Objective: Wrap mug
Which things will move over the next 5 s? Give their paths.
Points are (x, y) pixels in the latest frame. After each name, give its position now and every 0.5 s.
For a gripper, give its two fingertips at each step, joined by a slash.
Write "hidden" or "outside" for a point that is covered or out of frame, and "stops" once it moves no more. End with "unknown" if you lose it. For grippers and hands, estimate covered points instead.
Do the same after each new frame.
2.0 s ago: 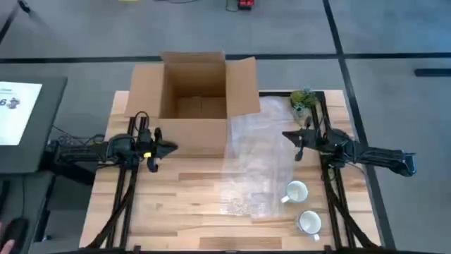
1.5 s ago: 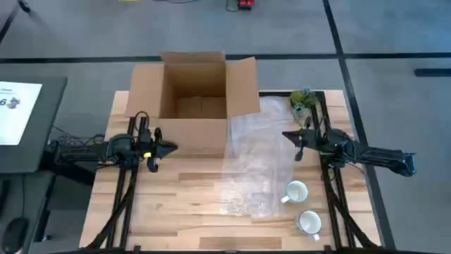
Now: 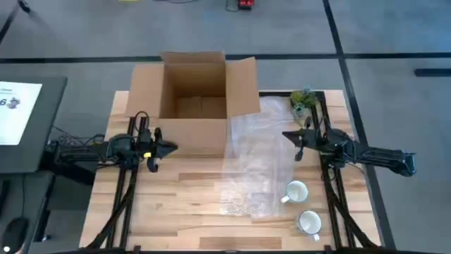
left gripper: (178, 146)/(178, 147) (178, 146)/(178, 147) (178, 146)/(178, 147) (178, 146)/(178, 147) (167, 145)/(167, 147) (176, 162)/(176, 163) (194, 181)/(193, 183) (227, 197)/(224, 205) (257, 208)/(252, 220) (272, 202)/(267, 214) (286, 195)/(282, 207)

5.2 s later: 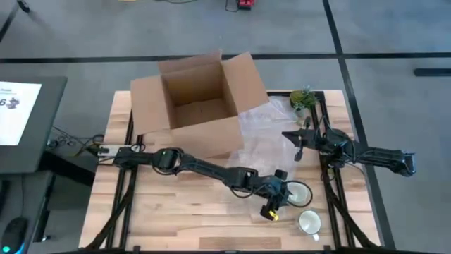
light blue mug: (297, 193) (292, 191) (288, 189) (290, 183) (277, 195) (201, 215) (183, 202) (171, 191) (166, 180) stops
left gripper: (292, 193)/(288, 205) (289, 193)/(286, 201) (286, 193)/(285, 197) (288, 188)/(286, 193) (271, 201)/(270, 205) (199, 219)/(198, 223) (181, 205)/(180, 209) (170, 194)/(168, 198) (165, 185)/(165, 190) (163, 183)/(170, 193) (174, 174)/(173, 190)

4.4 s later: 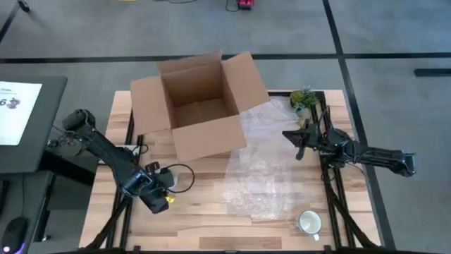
open cardboard box: (199, 106) (199, 106) (199, 106) (199, 107) (199, 108) (199, 108) (197, 104) (194, 96) (192, 89) (184, 87) (180, 89)
left gripper: (161, 183)/(171, 191) (170, 186)/(168, 202) (192, 129)/(192, 140) (182, 119)/(179, 129) (179, 119)/(177, 124) (177, 121)/(176, 124) (176, 124)/(175, 127) (177, 125)/(176, 128) (178, 126)/(177, 128) (173, 120)/(173, 123) (168, 115)/(167, 119)

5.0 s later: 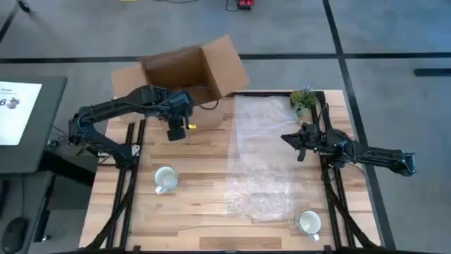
bubble wrap sheet: (262, 158) (262, 158) (262, 158) (262, 158) (262, 158) (262, 158) (262, 158) (261, 157) (261, 157) (258, 175) (258, 178)
left gripper: (168, 115)/(167, 119) (167, 111)/(166, 122) (180, 103)/(183, 115) (197, 144)/(195, 158) (200, 199)/(197, 214) (191, 219)/(192, 233) (196, 218)/(198, 232) (205, 214)/(206, 229) (214, 211)/(215, 226) (245, 198)/(244, 209) (255, 197)/(253, 205)
right gripper: (280, 135)/(280, 137) (279, 138)/(279, 140) (278, 140)/(278, 143) (275, 158)/(276, 162) (262, 184)/(264, 188) (257, 208)/(260, 211) (254, 208)/(256, 210) (250, 201)/(252, 204) (247, 195)/(247, 198) (246, 212)/(247, 214) (240, 208)/(241, 210)

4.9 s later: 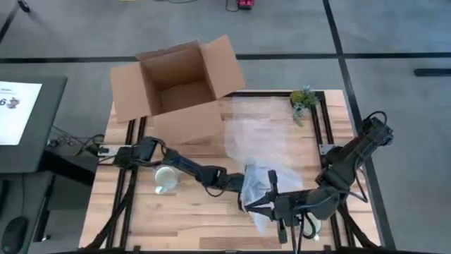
bubble wrap sheet: (259, 176) (253, 185) (244, 193) (228, 198) (223, 198) (221, 201) (219, 203) (215, 212) stops
left gripper: (263, 190)/(261, 199) (224, 223)/(223, 228) (189, 250)/(188, 252) (171, 253)/(170, 253) (177, 246)/(173, 253) (180, 236)/(179, 245) (163, 225)/(163, 228) (154, 230)/(154, 233) (164, 226)/(163, 235) (149, 216)/(148, 219) (167, 214)/(165, 222)
right gripper: (244, 207)/(245, 209) (225, 211)/(226, 213) (202, 214)/(203, 215) (170, 210)/(171, 213) (182, 198)/(184, 208) (212, 198)/(211, 203) (207, 212)/(208, 214) (218, 219)/(220, 220) (214, 213)/(216, 215) (220, 227)/(221, 229) (218, 222)/(220, 224)

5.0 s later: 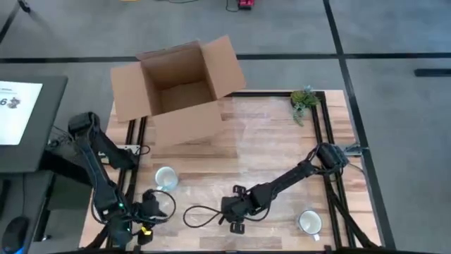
light blue mug: (166, 179) (166, 179) (165, 174) (164, 172) (166, 170) (177, 172) (184, 179) (186, 186) (190, 191) (195, 192) (206, 189)
bubble wrap sheet: (214, 215) (214, 212) (214, 211) (214, 211) (214, 211) (213, 206) (213, 200) stops
left gripper: (167, 214)/(165, 222) (172, 188)/(171, 197) (167, 183)/(169, 189) (164, 180)/(166, 184) (165, 178)/(166, 182) (175, 180)/(175, 184) (180, 186)/(180, 189) (182, 194)/(182, 197) (188, 200)/(187, 203) (195, 201)/(195, 204) (206, 196)/(205, 200)
right gripper: (218, 222)/(220, 224) (217, 219)/(218, 221) (217, 219)/(218, 220) (215, 219)/(216, 220) (213, 217)/(215, 219) (206, 209)/(207, 211) (200, 197)/(201, 199) (209, 198)/(210, 201) (212, 206)/(213, 208) (219, 211)/(221, 214) (240, 215)/(243, 219)

